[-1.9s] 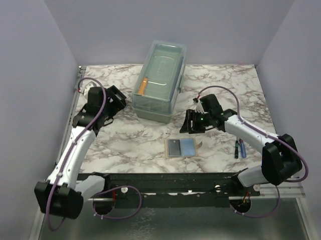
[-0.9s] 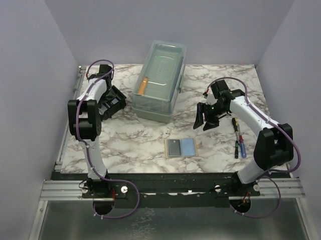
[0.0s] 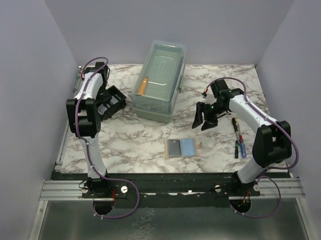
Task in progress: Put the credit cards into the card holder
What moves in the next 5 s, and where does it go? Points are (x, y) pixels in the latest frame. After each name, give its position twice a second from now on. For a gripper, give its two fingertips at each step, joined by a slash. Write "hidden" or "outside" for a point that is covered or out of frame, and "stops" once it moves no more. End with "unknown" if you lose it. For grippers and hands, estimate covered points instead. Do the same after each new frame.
silver credit card: (114, 101) (114, 101) (113, 101) (111, 102) (112, 105) (130, 114) (149, 124) (157, 125) (158, 124) (185, 149) (186, 150)
robot's left gripper: (92, 111)/(103, 106) (92, 116)/(101, 113) (92, 115)/(99, 113) (94, 114)/(96, 113) (94, 111)/(94, 111) (88, 95)/(88, 95) (137, 115)/(137, 115) (155, 130)/(155, 130) (157, 129)/(157, 129) (165, 137)/(168, 135) (172, 147)/(174, 147)
robot's right gripper: (193, 127)/(201, 130) (193, 127)/(201, 130) (193, 128)/(201, 130) (193, 128)/(201, 130) (193, 128)/(201, 130) (193, 127)/(201, 129) (178, 134)/(185, 138) (163, 129)/(164, 132) (162, 128)/(162, 128) (186, 152)/(186, 152) (190, 157)/(190, 157)

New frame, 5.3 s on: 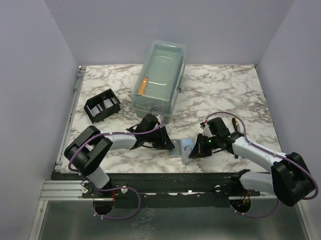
silver credit card: (187, 151) (186, 149) (184, 151) (181, 149) (180, 146) (180, 146) (178, 147) (175, 147) stops
robot's left gripper: (172, 147)/(174, 147) (171, 146)/(173, 146) (171, 146)/(173, 146) (170, 146)/(173, 145) (170, 146)/(172, 145) (165, 144)/(169, 143) (164, 147)/(165, 147) (166, 147)/(166, 147) (165, 148)/(165, 148) (142, 132)/(150, 127) (81, 120)/(93, 109)
robot's right gripper: (190, 156)/(190, 156) (188, 153)/(188, 153) (187, 154)/(187, 154) (186, 151)/(186, 151) (185, 148)/(185, 148) (184, 150)/(184, 150) (181, 151)/(182, 151) (178, 150)/(181, 151) (176, 150)/(179, 151) (180, 137)/(191, 138) (192, 112)/(203, 114)

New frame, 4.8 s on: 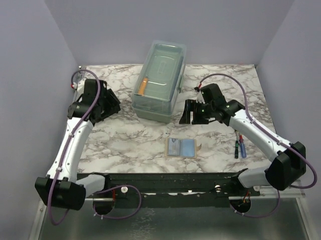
robot's left gripper: (102, 113)/(114, 103) (74, 119)/(88, 111) (79, 115)/(91, 109) (81, 115)/(92, 110) (83, 115)/(91, 112) (84, 115)/(90, 112) (85, 114)/(89, 113) (85, 114)/(88, 113) (85, 112)/(86, 111) (85, 109)/(87, 108) (82, 113)/(91, 110)
robot's right gripper: (181, 122)/(192, 123) (197, 112)/(209, 114) (196, 113)/(208, 115) stops

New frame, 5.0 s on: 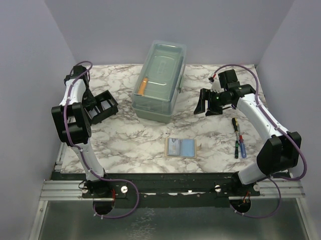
robot's left gripper: (82, 113)/(91, 110) (85, 118)/(93, 115) (86, 118)/(91, 117) (86, 117)/(89, 116) (86, 116)/(87, 115) (85, 111)/(86, 111) (82, 101)/(82, 101) (114, 94)/(114, 94) (157, 128)/(157, 128) (161, 129)/(161, 129) (161, 129)/(161, 129)
robot's right gripper: (195, 113)/(206, 115) (195, 113)/(205, 115) (195, 113)/(205, 115) (195, 113)/(205, 115) (195, 113)/(205, 115) (195, 113)/(205, 115) (195, 113)/(205, 115) (190, 129)/(199, 131) (168, 134)/(173, 139) (169, 128)/(169, 131) (169, 127)/(168, 129)

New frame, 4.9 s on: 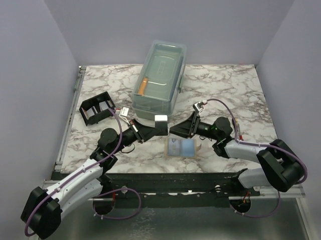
black credit card: (161, 125) (163, 127) (164, 131) (172, 143) (176, 147) (177, 149) (176, 149) (178, 148) (180, 147) stops
robot's left gripper: (161, 129)/(161, 129) (163, 131)/(163, 131) (161, 131)/(162, 130) (169, 140)/(169, 140) (177, 146)/(177, 146) (176, 148)/(176, 148) (175, 148)/(175, 148) (177, 146)/(177, 146) (179, 146)/(179, 146) stops
robot's right gripper: (170, 128)/(169, 130) (166, 127)/(166, 127) (168, 130)/(168, 130) (180, 135)/(185, 139) (192, 148)/(192, 148) stops

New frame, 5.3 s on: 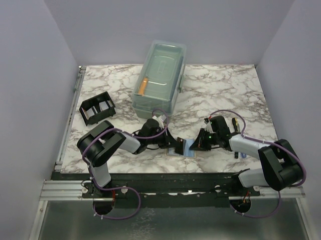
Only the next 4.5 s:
black credit card: (181, 146) (182, 146) (182, 146) (179, 145) (176, 145) (175, 145) (174, 145) (175, 145) (177, 145) (180, 145)
robot's left gripper: (179, 144)/(179, 144) (181, 144)/(181, 144) (184, 146)/(185, 146) (180, 145)/(190, 143) (177, 143)/(186, 141) (175, 144)/(182, 142) (172, 144)/(176, 143) (174, 144)/(174, 144) (176, 144)/(176, 144) (180, 145)/(180, 145)

